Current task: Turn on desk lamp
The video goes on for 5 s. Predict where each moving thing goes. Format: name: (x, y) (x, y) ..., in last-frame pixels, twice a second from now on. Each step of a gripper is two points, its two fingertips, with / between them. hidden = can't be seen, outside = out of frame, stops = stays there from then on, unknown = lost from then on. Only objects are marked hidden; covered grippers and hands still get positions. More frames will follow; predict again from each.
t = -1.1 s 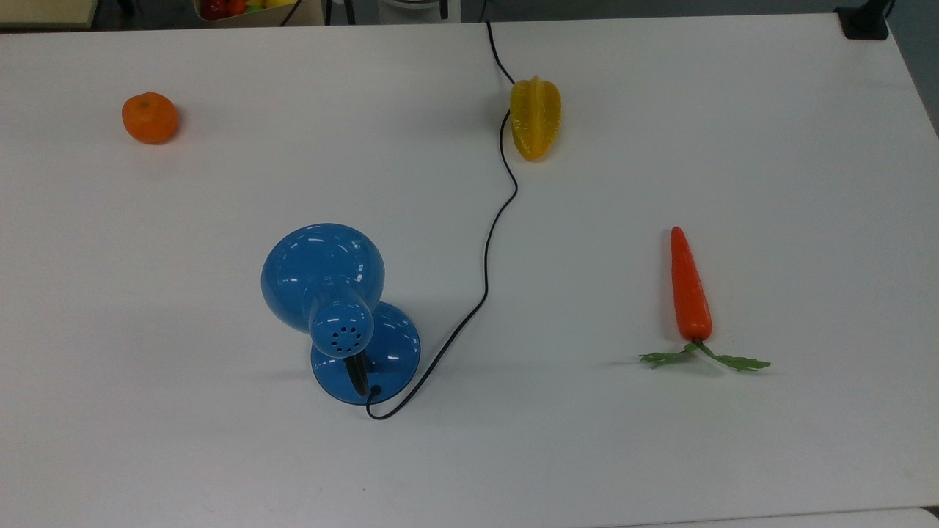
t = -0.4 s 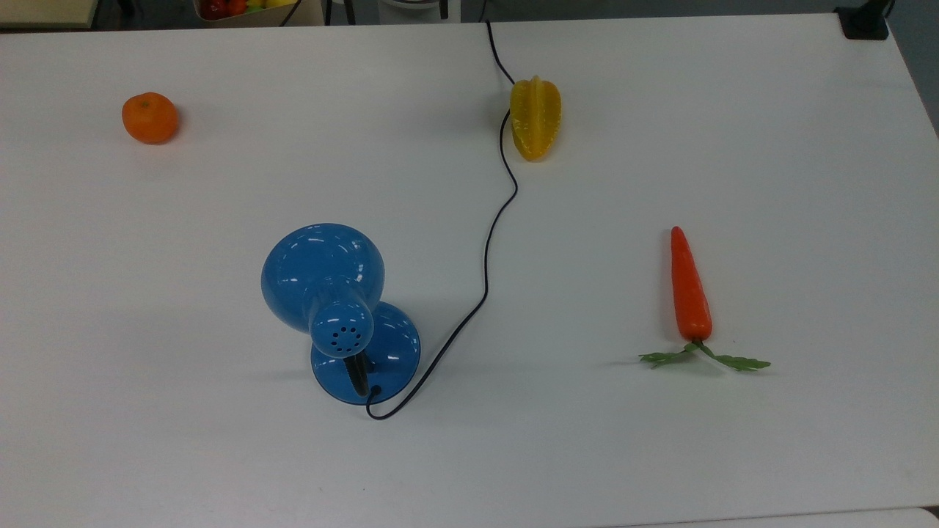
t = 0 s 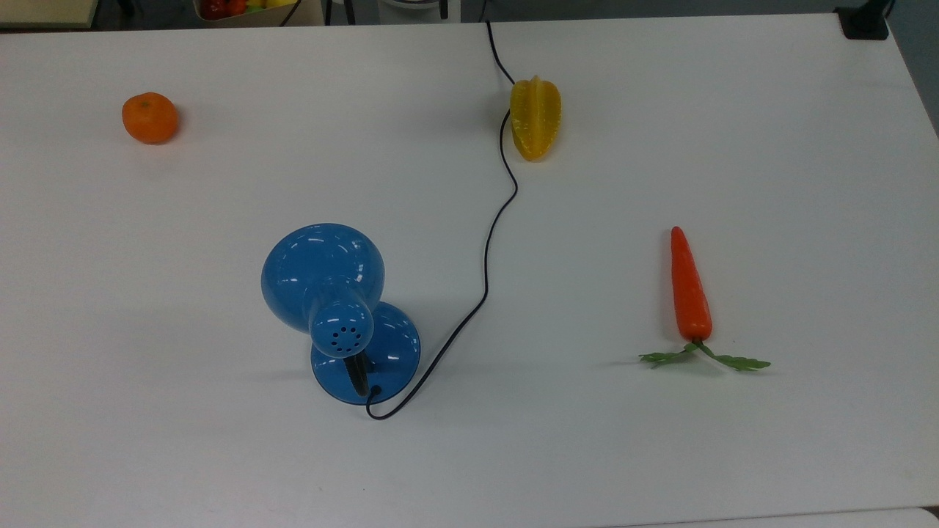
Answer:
black two-finger robot gripper: (351, 22)/(445, 16) (353, 23)/(443, 17) (375, 29)/(429, 25) (403, 31)/(411, 31) (403, 42)/(410, 42) (392, 102)/(400, 102) (367, 155)/(374, 154) (357, 214)/(365, 214) (355, 261)/(363, 261) (357, 292)/(364, 292) (358, 308)/(366, 308)

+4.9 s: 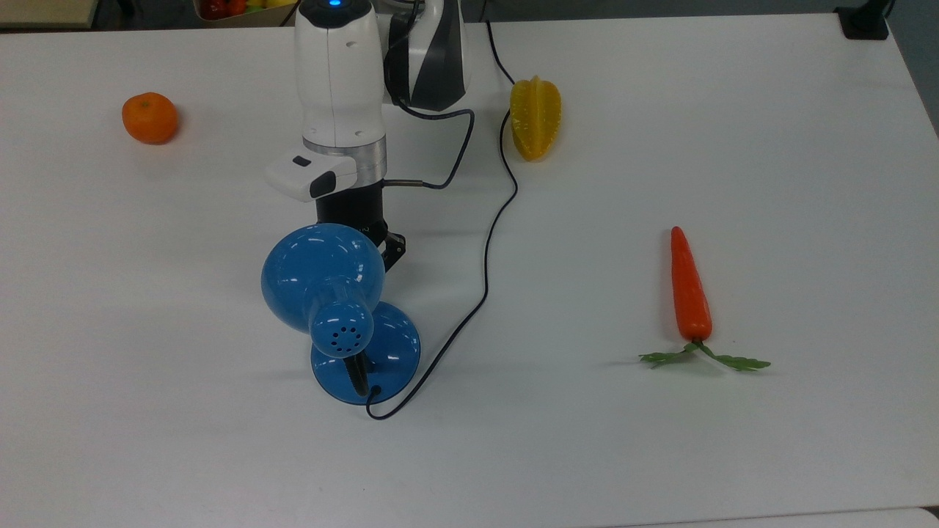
black two-finger robot gripper: (358, 305)/(365, 305) (359, 319)/(367, 319) (359, 324)/(367, 324) (359, 326)/(367, 326) (358, 323)/(366, 323) (355, 302)/(364, 302) (354, 230)/(374, 229) (335, 141)/(384, 142) (305, 66)/(390, 70) outside outside

